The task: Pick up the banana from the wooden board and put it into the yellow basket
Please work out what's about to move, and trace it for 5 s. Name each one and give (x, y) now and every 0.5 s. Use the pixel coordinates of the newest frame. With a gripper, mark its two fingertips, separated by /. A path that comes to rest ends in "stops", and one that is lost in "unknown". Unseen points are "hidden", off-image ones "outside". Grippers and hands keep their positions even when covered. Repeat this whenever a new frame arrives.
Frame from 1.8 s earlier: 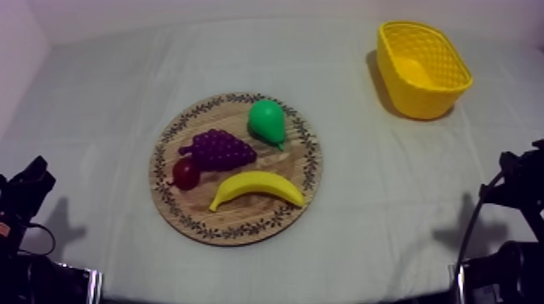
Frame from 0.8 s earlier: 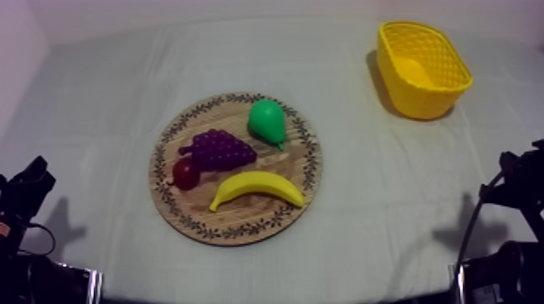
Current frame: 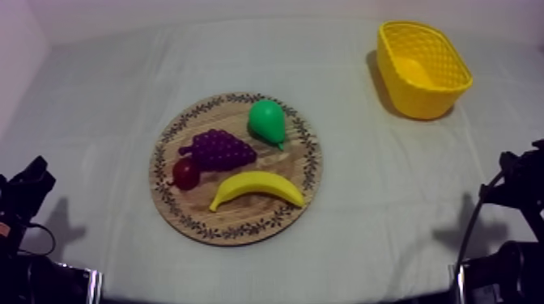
robot's right gripper: (505, 156)/(505, 156) (505, 156)/(505, 156) (499, 155)/(499, 155) (493, 155)/(494, 155) stops

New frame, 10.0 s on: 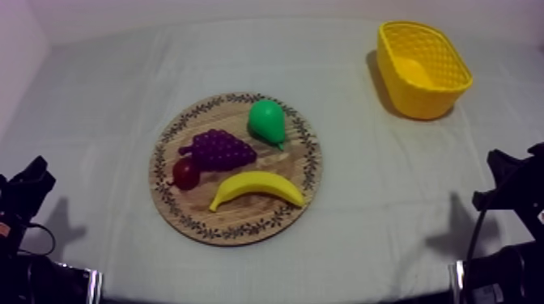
robot's right gripper: (492, 154)/(493, 154) (492, 154)/(493, 154) (492, 155)/(493, 154) (492, 153)/(493, 153) (490, 96)/(491, 96) (449, 74)/(450, 73) (363, 136)/(363, 135) (312, 172)/(312, 170) (297, 209)/(295, 152) (282, 214)/(280, 148) (264, 204)/(263, 151)

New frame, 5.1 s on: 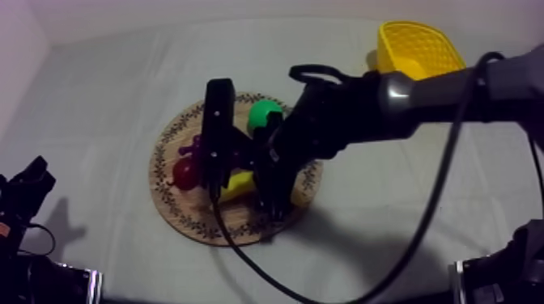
yellow banana: (261, 186) (266, 199) (263, 162) (315, 48) (409, 15) (431, 37) (430, 65) (423, 73) stops
green pear: (267, 122) (273, 129) (276, 133) stops
robot's right gripper: (262, 203)/(262, 153) (266, 198)/(264, 177) (266, 179)/(267, 157) (307, 59)/(313, 42) (410, 17)/(419, 7) (428, 55)/(438, 46) (427, 60)/(441, 47) (455, 45)/(457, 44) (505, 90)/(506, 89) (499, 169)/(499, 169) (513, 159)/(513, 159)

